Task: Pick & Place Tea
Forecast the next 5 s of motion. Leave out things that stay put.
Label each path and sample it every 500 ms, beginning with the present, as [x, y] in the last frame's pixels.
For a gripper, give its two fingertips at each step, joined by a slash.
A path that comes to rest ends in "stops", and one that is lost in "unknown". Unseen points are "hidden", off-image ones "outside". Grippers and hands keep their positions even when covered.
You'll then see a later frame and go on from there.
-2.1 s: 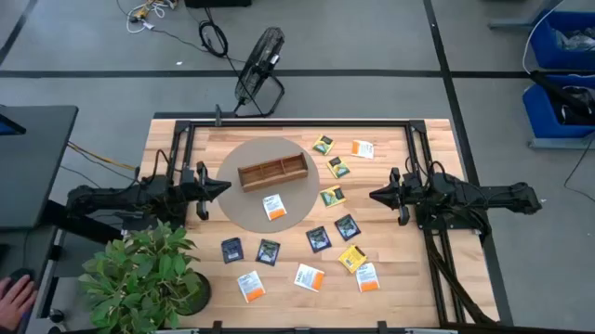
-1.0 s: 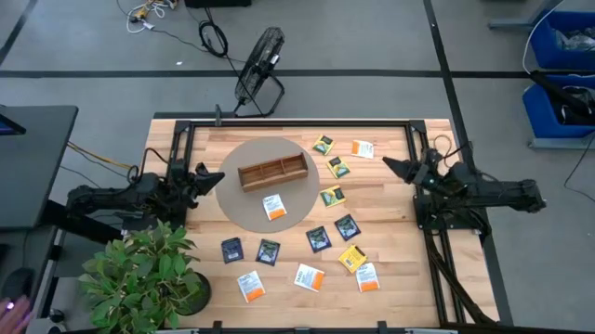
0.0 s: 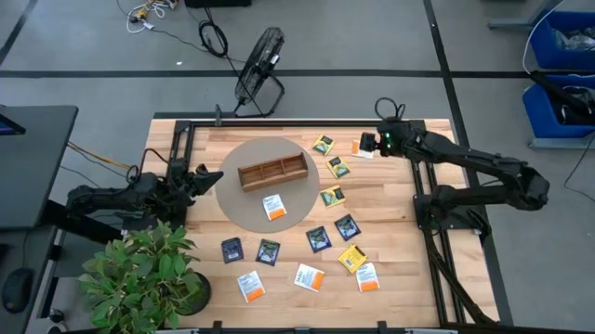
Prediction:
white and orange tea bag: [363, 148] [363, 148] [363, 148] [358, 147] [356, 148] [355, 149] [351, 151] [339, 155] [326, 166] [313, 181] [305, 191]
robot's left gripper: [223, 174]/[223, 174] [223, 174]/[223, 174] [223, 173]/[223, 174] [223, 173]/[223, 173] [223, 173]/[223, 173] [223, 173]/[223, 173] [223, 173]/[223, 173] [224, 174]/[223, 174] [224, 173]/[224, 173] [236, 173]/[237, 177] [256, 178]/[258, 182]
robot's right gripper: [363, 141]/[377, 144] [363, 149]/[378, 152] [361, 150]/[374, 153] [357, 151]/[368, 153] [358, 153]/[365, 153] [361, 153]/[362, 153] [360, 148]/[360, 148] [347, 149]/[347, 149] [332, 159]/[332, 159] [317, 172]/[317, 172] [308, 185]/[308, 185]

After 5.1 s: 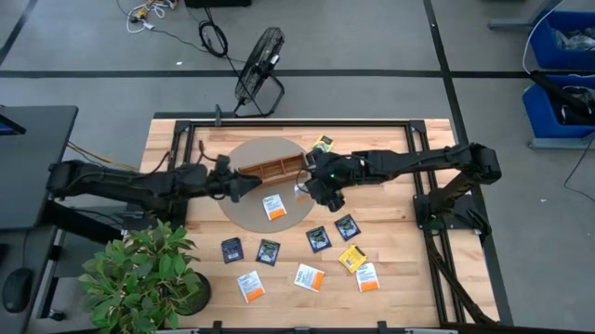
white and orange tea bag: [303, 193] [300, 200] [299, 200] [298, 200] [296, 196] [283, 184] [263, 173] [254, 172] stops
robot's left gripper: [261, 178]/[263, 181] [287, 187]/[289, 191] [295, 192]/[298, 196] [296, 193]/[297, 194] [296, 194]/[296, 194] [278, 175]/[278, 175] [256, 169]/[256, 169] [248, 167]/[248, 167] stops
robot's right gripper: [305, 184]/[305, 184] [303, 191]/[303, 191] [303, 192]/[303, 192] [302, 191]/[302, 191] [303, 193]/[302, 190] [312, 184]/[312, 170] [315, 182]/[315, 168] [315, 187]/[316, 174] stops

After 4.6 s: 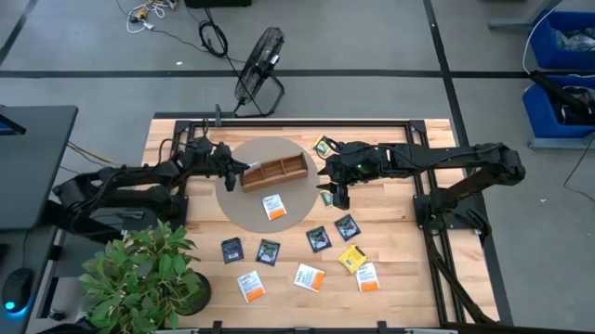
robot's left gripper: [250, 167]/[250, 167] [249, 165]/[249, 165] [247, 161]/[247, 162] [245, 159]/[247, 161] [246, 153]/[250, 158] [251, 162]/[253, 167] [258, 174]/[258, 180] stops
robot's right gripper: [317, 187]/[318, 175] [317, 186]/[319, 173] [317, 183]/[318, 170] [316, 180]/[318, 168] [316, 179]/[318, 167] [318, 181]/[320, 169] [328, 210]/[329, 198] [359, 230]/[360, 220] [383, 271]/[383, 262] [372, 283]/[374, 273] [374, 276]/[378, 267]

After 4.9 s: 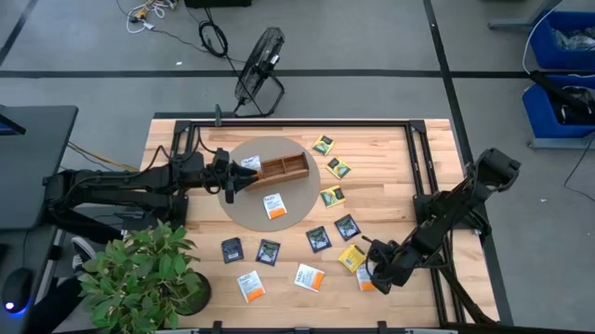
white and orange tea bag: [367, 277] [370, 271] [373, 264] [374, 262] [374, 261] [375, 261] [362, 244] [350, 227] [336, 213] [322, 205] [322, 206]
robot's left gripper: [257, 172]/[259, 178] [257, 173]/[259, 178] [257, 173]/[259, 178] [257, 173]/[259, 178] [257, 173]/[259, 178] [257, 173]/[258, 178] [257, 177]/[259, 181] [259, 184]/[259, 185] [271, 190]/[272, 189] [289, 190]/[290, 189] [310, 195]/[311, 194]
robot's right gripper: [372, 278]/[376, 269] [380, 264]/[382, 256] [377, 264]/[379, 256] [375, 265]/[382, 250] [377, 258]/[381, 250] [377, 254]/[378, 254] [381, 239]/[381, 239] [362, 221]/[362, 221] [337, 200]/[337, 200] [323, 197]/[323, 197] [324, 197]/[324, 197]

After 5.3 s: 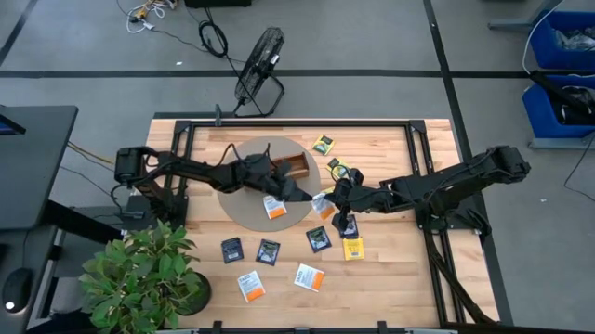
white and orange tea bag: [323, 206] [321, 206] [318, 205] [314, 209] [294, 188] [274, 174] [257, 169] stops
robot's left gripper: [310, 200]/[312, 199] [310, 202]/[312, 201] [311, 202]/[311, 202] [307, 204]/[307, 204] [287, 184]/[287, 184] [266, 175]/[266, 175] [248, 166]/[248, 166] [248, 166]/[248, 166] [245, 170]/[245, 170] [248, 168]/[249, 168] [248, 166]/[249, 167]
robot's right gripper: [325, 197]/[325, 197] [323, 197]/[323, 197] [321, 197]/[321, 197] [326, 198]/[331, 186] [329, 197]/[335, 184] [337, 195]/[343, 184] [340, 196]/[346, 185] stops

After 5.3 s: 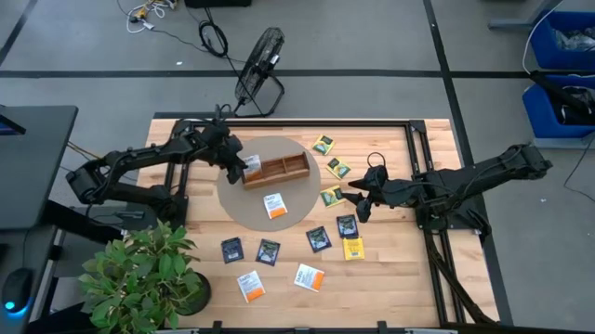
robot's left gripper: [248, 166]/[248, 167] [244, 158]/[247, 163] [255, 155]/[257, 159] [268, 171]/[269, 176] [268, 188]/[268, 193] [269, 202]/[272, 205] [271, 201]/[275, 204] [267, 192]/[271, 195] [269, 197]/[273, 200] stops
robot's right gripper: [342, 194]/[348, 184] [342, 194]/[348, 184] [346, 197]/[352, 186] [349, 205]/[355, 194] [343, 209]/[347, 198] stops

